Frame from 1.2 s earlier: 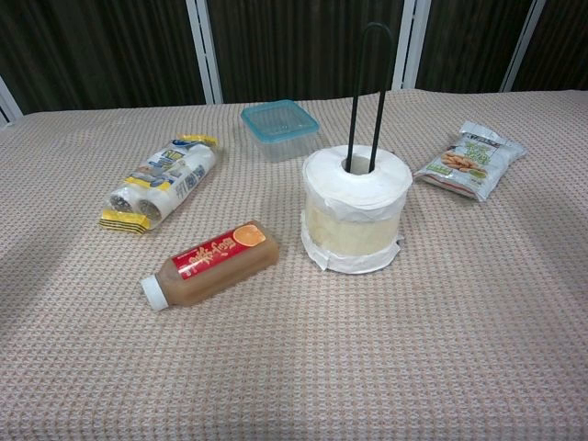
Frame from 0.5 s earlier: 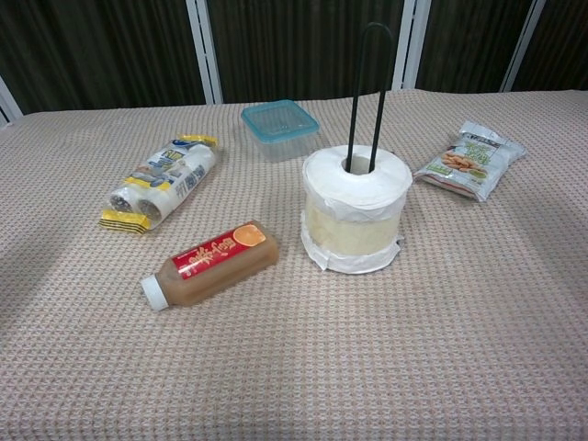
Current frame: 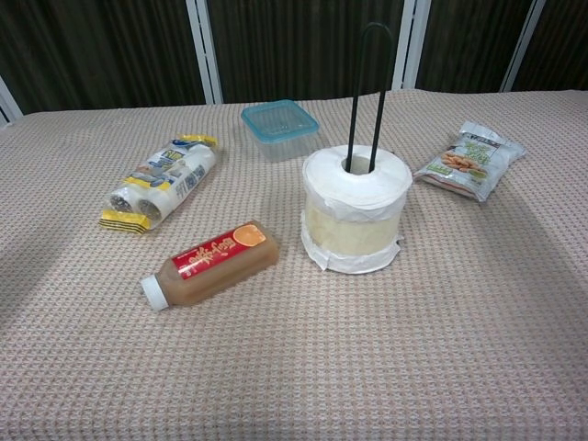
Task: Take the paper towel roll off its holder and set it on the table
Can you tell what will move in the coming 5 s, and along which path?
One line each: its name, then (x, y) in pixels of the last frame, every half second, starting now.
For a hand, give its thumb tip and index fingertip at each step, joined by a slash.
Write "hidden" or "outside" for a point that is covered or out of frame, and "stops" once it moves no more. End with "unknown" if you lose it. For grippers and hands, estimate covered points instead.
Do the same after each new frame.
white paper towel roll: (355, 208) (355, 208) (355, 208) (355, 203) (356, 195) (360, 107) (365, 7) (434, 41) (521, 92) (536, 190) (543, 250)
black wire paper towel holder: (358, 169) (358, 169) (358, 169) (357, 169) (356, 168) (352, 164) stops
five-fingered robot hand: outside (494, 200)/(475, 118) (413, 221)/(403, 139) (380, 224)/(379, 144) (369, 215)/(379, 141) outside outside outside (576, 122)/(560, 51) outside outside

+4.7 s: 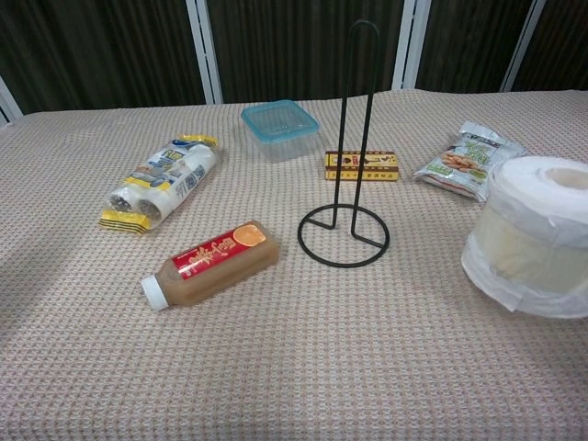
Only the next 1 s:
white paper towel roll: (539, 237) (546, 258) (546, 269)

